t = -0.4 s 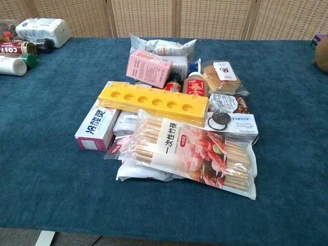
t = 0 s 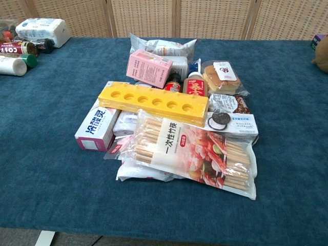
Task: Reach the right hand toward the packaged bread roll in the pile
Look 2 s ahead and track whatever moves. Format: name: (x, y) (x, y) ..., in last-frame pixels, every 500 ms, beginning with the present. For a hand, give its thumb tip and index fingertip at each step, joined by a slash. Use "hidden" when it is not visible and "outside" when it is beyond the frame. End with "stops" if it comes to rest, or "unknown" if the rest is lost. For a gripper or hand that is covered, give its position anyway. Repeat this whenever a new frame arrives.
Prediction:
five-fingered robot hand: outside outside (255, 82)/(238, 39) (234, 92)/(221, 59) (234, 89)/(230, 58)

